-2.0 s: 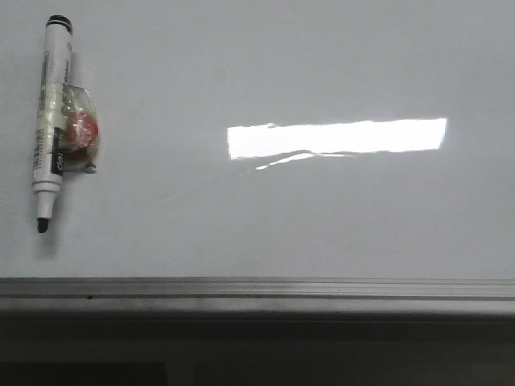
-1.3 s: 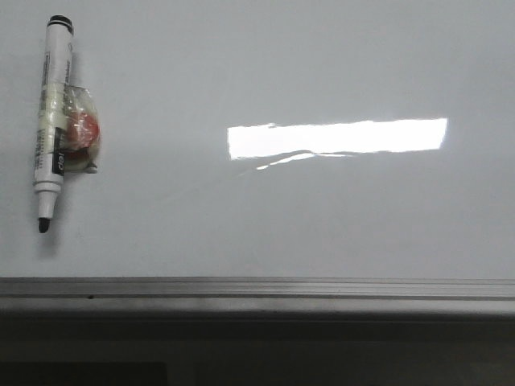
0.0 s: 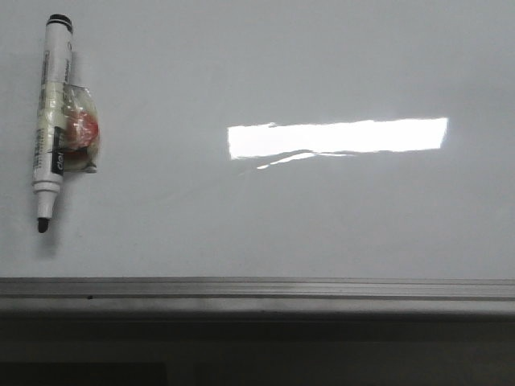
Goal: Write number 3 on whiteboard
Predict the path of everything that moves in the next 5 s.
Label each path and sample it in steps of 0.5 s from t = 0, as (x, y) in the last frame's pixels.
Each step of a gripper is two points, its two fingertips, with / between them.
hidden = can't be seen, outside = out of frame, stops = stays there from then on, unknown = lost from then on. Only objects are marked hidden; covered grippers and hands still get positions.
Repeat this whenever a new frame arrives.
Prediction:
whiteboard marker with red magnet: (60, 124) (60, 124) (60, 124) (61, 124) (62, 124) (80, 133) (124, 135) (199, 121) (236, 121) (243, 97) (246, 50)
left gripper: outside outside outside outside (97, 135)/(36, 145) (96, 171)/(59, 172) (118, 197)/(98, 185) (173, 194)/(155, 165) (206, 194)/(187, 156) (185, 187)/(163, 146) (140, 175)/(114, 129)
right gripper: outside outside outside outside outside outside outside (312, 71)/(342, 64) (253, 92)/(289, 84) outside outside

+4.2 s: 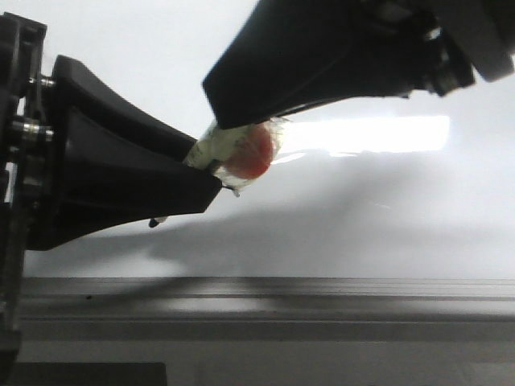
whiteboard marker with red magnet: (241, 125) (245, 78) (248, 32) (257, 28) (276, 88) (203, 105) (89, 50) (89, 45) (83, 72) (69, 144) (77, 149)
left gripper: (212, 195)/(193, 156) (167, 183)/(144, 139) (121, 170)/(94, 123) (94, 163)/(64, 113) (94, 163)/(64, 113) (99, 149)/(67, 101) (126, 162)/(89, 125) (120, 151)/(94, 127) (111, 164)/(92, 155) (105, 208)/(78, 217) (123, 196)/(73, 217)
right gripper: (213, 106)/(253, 96) outside outside outside (258, 50)/(290, 46) (177, 76)/(213, 69) (68, 8)/(129, 2) (138, 7)/(172, 1) (183, 6)/(201, 0) outside outside

